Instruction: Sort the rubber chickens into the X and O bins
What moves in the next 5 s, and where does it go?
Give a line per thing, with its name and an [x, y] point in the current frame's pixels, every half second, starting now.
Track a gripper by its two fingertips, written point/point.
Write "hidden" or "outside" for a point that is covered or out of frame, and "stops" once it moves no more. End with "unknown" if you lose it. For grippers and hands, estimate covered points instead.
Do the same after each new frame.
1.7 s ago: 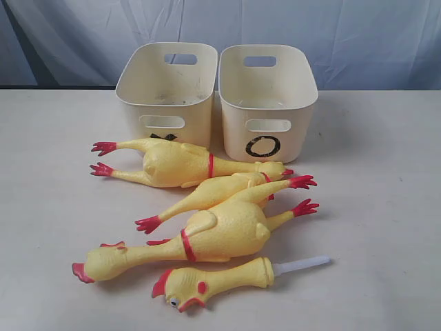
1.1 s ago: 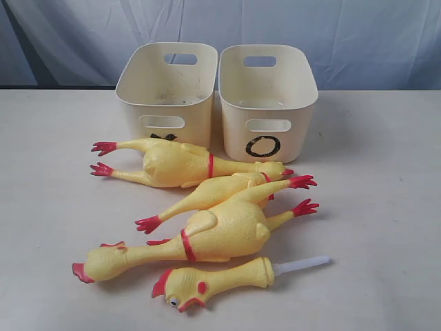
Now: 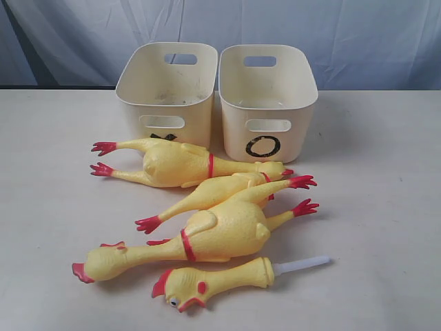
robot's left gripper: outside outside outside outside outside outside [6, 115]/[6, 115] [91, 169]/[92, 169] [144, 203]/[150, 223] [144, 193]/[159, 230] [149, 189]/[166, 224]

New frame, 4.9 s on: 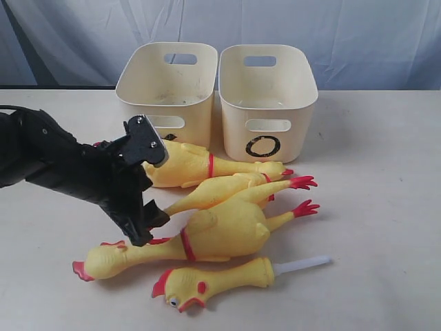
headless rubber chicken body: [217, 195] [216, 192] [215, 189] [216, 176] [215, 144] [200, 87] [184, 31] [179, 34] [176, 52] [174, 70] [170, 100]
whole yellow rubber chicken: [206, 234] [207, 231] [207, 229] [207, 224] [206, 216] stops
robot's left gripper: [149, 188]/[165, 223] [155, 204]/[163, 222] [158, 211]/[162, 221] [158, 185]/[162, 195] [153, 156]/[158, 167] [132, 99]/[140, 109] [125, 52]/[134, 60] [135, 48]/[144, 53] [130, 67]/[138, 72] [127, 65]/[140, 73] [125, 62]/[141, 73]

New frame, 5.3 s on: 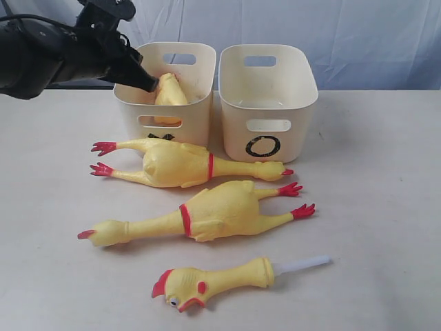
robot's left gripper: [122, 49]/[140, 60] [150, 43]/[154, 46] [120, 92]/[120, 93] [87, 147]/[87, 147] [47, 165]/[47, 165] [39, 212]/[39, 213] [97, 234]/[106, 254] [144, 249]/[155, 294] [212, 253]/[220, 299] [235, 264]/[243, 306] [233, 268]/[241, 308]

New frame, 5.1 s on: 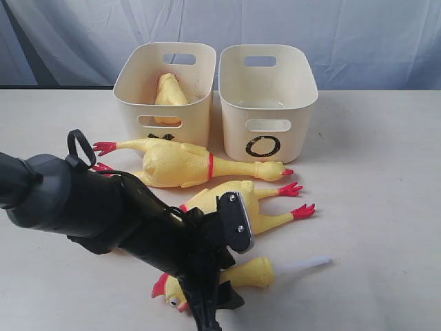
rubber chicken head with white tube: [225, 280] [233, 291] [238, 285] [232, 211] [192, 126] [145, 51] [153, 52] [161, 52] [160, 75] [160, 93] [159, 94]
robot's left gripper: [233, 269]/[241, 309] [236, 282]/[239, 299] [254, 295]/[259, 311] [241, 219]/[250, 233] [216, 112]/[226, 124] [147, 30]/[158, 38] [151, 34]/[161, 41] [165, 45]/[173, 52] [162, 61]/[174, 71] [155, 49]/[179, 70] [158, 36]/[173, 52]

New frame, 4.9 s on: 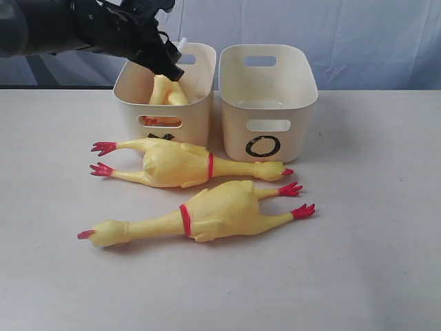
robot's left gripper: [155, 36]/[177, 57] [158, 76]/[158, 76] [132, 102]/[133, 102] [102, 138]/[102, 138] [38, 144]/[38, 144] outside outside stops
robot's right gripper: outside outside outside outside outside outside outside [316, 99]/[316, 99] [226, 108]/[226, 108] [151, 193]/[151, 193] [148, 217]/[148, 217]

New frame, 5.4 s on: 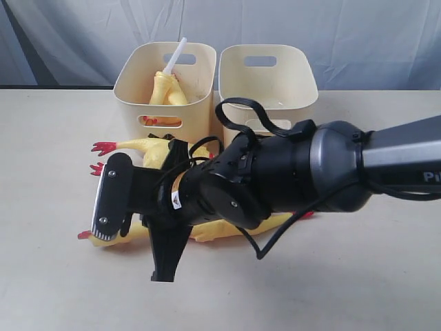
whole yellow rubber chicken: [206, 216] [206, 216] [206, 216] [206, 216] [206, 216] [206, 216] [206, 216] [205, 220] [244, 185] [312, 124] [380, 62]
robot's right gripper: [146, 213]/[146, 213] [147, 228]/[147, 228] [123, 226]/[124, 219] [126, 249]/[128, 215] [126, 234]/[128, 201] [129, 239]/[131, 207] [134, 245]/[135, 218] [126, 227]/[129, 212] [84, 147]/[94, 132] [121, 52]/[136, 40] outside

